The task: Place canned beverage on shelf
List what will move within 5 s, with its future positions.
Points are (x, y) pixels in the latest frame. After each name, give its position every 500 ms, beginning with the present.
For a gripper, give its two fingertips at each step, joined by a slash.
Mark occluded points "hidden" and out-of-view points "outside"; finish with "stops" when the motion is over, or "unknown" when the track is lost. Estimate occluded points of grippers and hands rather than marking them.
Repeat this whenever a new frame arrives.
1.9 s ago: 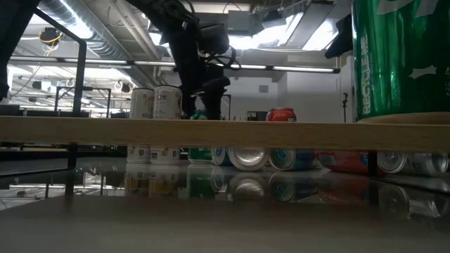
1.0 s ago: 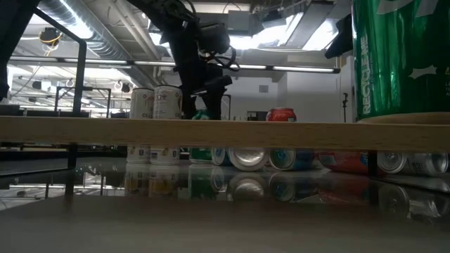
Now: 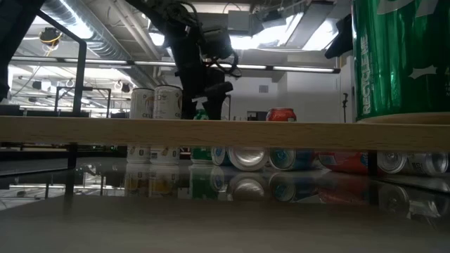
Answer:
green Sprite can: (202, 137) (204, 137) (222, 108) (232, 72) (242, 37) (260, 28) (282, 32) (288, 32) (293, 33) (297, 34) (299, 35)
left gripper: (192, 129)/(215, 131) (194, 127)/(216, 130) (210, 100)/(233, 103) (214, 62)/(248, 58) (218, 25)/(262, 13) (231, 15)/(288, 0) (247, 20)/(316, 0) (250, 21)/(321, 0) (254, 21)/(325, 0) (258, 20)/(330, 0) (261, 21)/(333, 0)

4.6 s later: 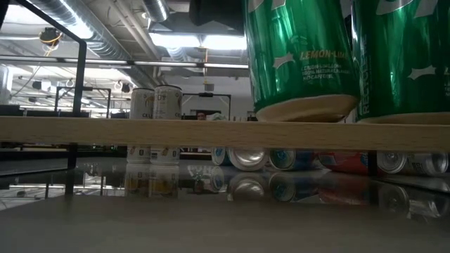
green Sprite can: (298, 34) (299, 35) (299, 36) (300, 36) (296, 40) (287, 48) (288, 46) (288, 46) (292, 46) (306, 42) (314, 37)
left gripper: (259, 20)/(330, 0) (262, 21)/(333, 0) (265, 22)/(336, 0) (268, 24)/(337, 1) (271, 37)/(333, 18) (269, 58)/(320, 43) (258, 49)/(315, 32) (228, 54)/(294, 35) (232, 68)/(291, 50) (247, 69)/(305, 51) (252, 65)/(308, 48)

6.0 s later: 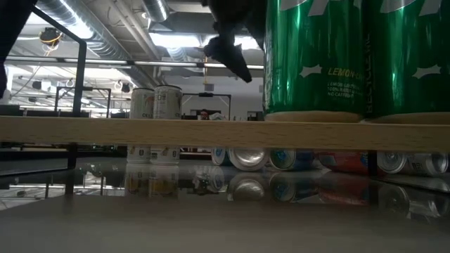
left gripper: (250, 82)/(292, 69) (239, 97)/(267, 86) (251, 93)/(276, 84) (251, 94)/(272, 86) (251, 93)/(270, 85) (251, 93)/(268, 85) (241, 90)/(256, 83) (227, 78)/(238, 71) (217, 78)/(230, 71) (218, 86)/(232, 78) (221, 86)/(235, 78)
right gripper: (326, 59)/(359, 61) (326, 59)/(359, 61) (326, 59)/(359, 61) (325, 62)/(357, 64) (324, 65)/(356, 67) (322, 70)/(353, 72) (315, 81)/(347, 83) (307, 92)/(339, 95) (303, 101)/(335, 103) stops

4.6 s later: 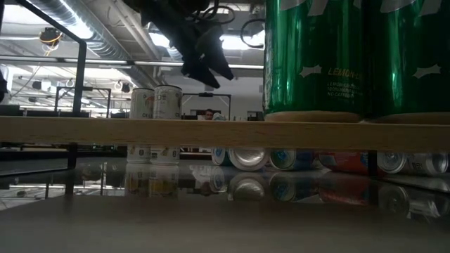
right gripper: (302, 102)/(334, 104) (302, 102)/(334, 104) (300, 106)/(332, 108) (298, 111)/(329, 113) (295, 116)/(327, 118) (294, 126)/(325, 129) (292, 137)/(323, 139) (292, 137)/(323, 139) (292, 126)/(323, 129) (292, 123)/(323, 125) (291, 127)/(323, 129)

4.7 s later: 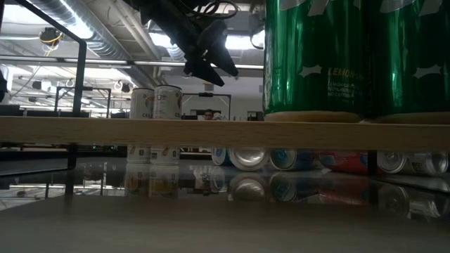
right gripper: (292, 123)/(323, 125) (290, 130)/(322, 132) (289, 138)/(320, 140) (288, 141)/(320, 143) (288, 141)/(320, 144) (287, 143)/(318, 145) (284, 144)/(313, 146) (282, 144)/(309, 146) (282, 136)/(309, 138) (285, 112)/(311, 115) (294, 95)/(321, 97)

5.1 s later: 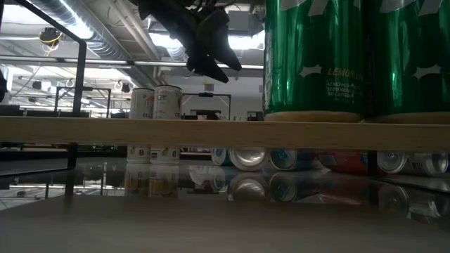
left gripper: (227, 82)/(240, 70) (244, 60)/(257, 41) (268, 65)/(280, 44) (282, 86)/(294, 66) (285, 92)/(297, 73) (285, 92)/(297, 73) (285, 92)/(297, 73) (285, 92)/(297, 73) (285, 91)/(298, 73) (286, 88)/(299, 69) (288, 84)/(300, 65)
right gripper: (295, 91)/(323, 93) (302, 81)/(330, 83) (306, 77)/(334, 79) stops

